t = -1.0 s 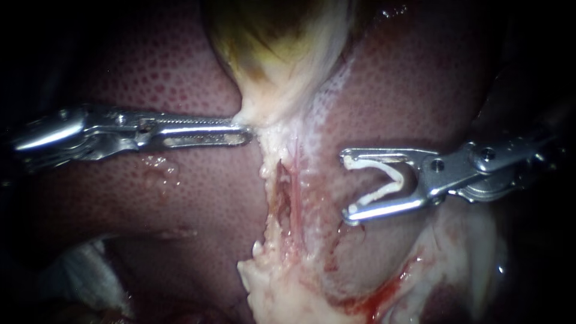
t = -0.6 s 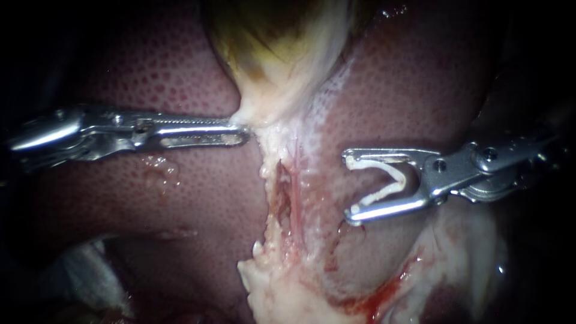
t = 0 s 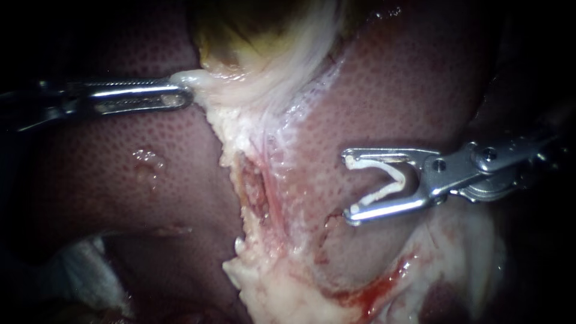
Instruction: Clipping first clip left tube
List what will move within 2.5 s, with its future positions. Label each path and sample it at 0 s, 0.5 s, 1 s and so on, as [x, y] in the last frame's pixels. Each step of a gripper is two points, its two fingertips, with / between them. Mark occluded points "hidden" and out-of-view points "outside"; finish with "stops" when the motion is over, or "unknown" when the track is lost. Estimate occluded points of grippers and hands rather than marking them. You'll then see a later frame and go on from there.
white surgical clip: [378, 184] [358, 188] [283, 210] [258, 224] [247, 227] [242, 231]
right gripper: [344, 154]/[347, 220] [326, 159]/[328, 224] [258, 187]/[256, 238] [234, 204]/[231, 255] [221, 209]/[224, 255] [215, 226]/[217, 247]

